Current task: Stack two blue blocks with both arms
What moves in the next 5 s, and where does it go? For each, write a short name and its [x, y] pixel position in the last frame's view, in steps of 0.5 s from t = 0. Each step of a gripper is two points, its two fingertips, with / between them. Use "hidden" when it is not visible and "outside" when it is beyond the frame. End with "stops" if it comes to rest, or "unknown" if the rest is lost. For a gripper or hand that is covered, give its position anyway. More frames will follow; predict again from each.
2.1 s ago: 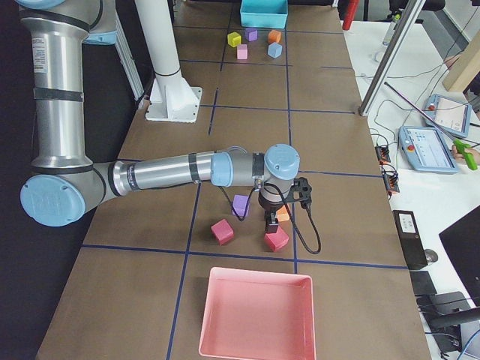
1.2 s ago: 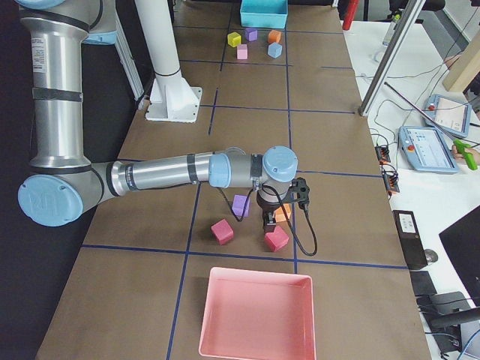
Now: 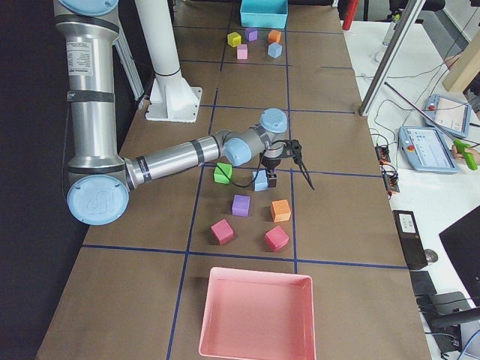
light blue block: [260, 180] [260, 180] [260, 180] [261, 175] [264, 152] [266, 128] [265, 104] [263, 102] stops
robot's left gripper: outside outside outside outside outside outside outside outside outside outside [273, 8]/[267, 13]
robot's right gripper: [267, 168]/[270, 186] [264, 163]/[266, 181] [262, 168]/[264, 185] [261, 175]/[264, 190] [261, 169]/[264, 180] [268, 115]/[267, 125] [267, 98]/[265, 106] [265, 101]/[263, 109] [263, 98]/[261, 107] [266, 82]/[265, 95] [271, 87]/[267, 104]

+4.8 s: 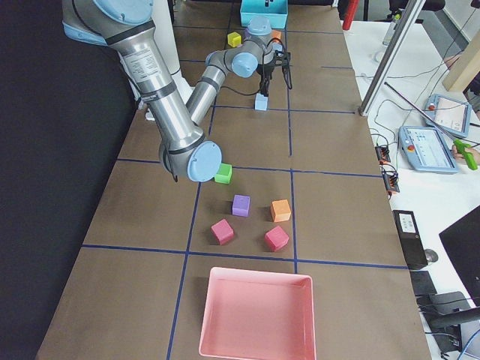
robot's left gripper: [271, 1]/[266, 6] [279, 22]/[271, 28] [279, 41]/[271, 47] [277, 48]/[269, 54] [276, 50]/[270, 55] [279, 58]/[276, 62] [267, 72]/[265, 76] [263, 84]/[261, 89] [263, 88]/[262, 94] stops
robot's right gripper: [269, 80]/[266, 96] [271, 107]/[269, 124] [268, 125]/[267, 144] [267, 129]/[267, 148] [267, 130]/[267, 148] [267, 130]/[267, 148] [268, 131]/[267, 149] [267, 133]/[266, 152] [267, 135]/[266, 154] stops

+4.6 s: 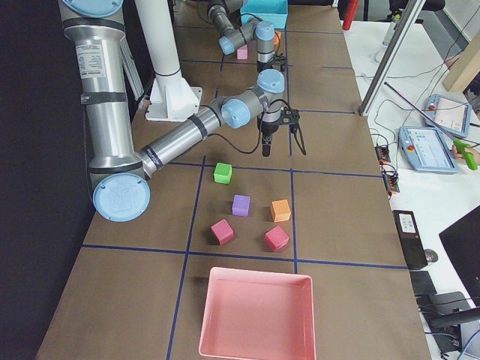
robot's left gripper: [264, 89]/[263, 95] [262, 90]/[261, 96] [261, 91]/[260, 97] [262, 90]/[261, 97] [263, 83]/[261, 93] [270, 53]/[269, 63] [284, 21]/[279, 30] outside/[281, 3] outside outside outside
robot's right gripper: [267, 137]/[266, 155] [269, 138]/[268, 157] [269, 141]/[269, 160] [269, 141]/[268, 160] [269, 141]/[268, 160] [270, 142]/[270, 160] [281, 156]/[282, 177] [274, 189]/[278, 214] [261, 204]/[267, 230] stops

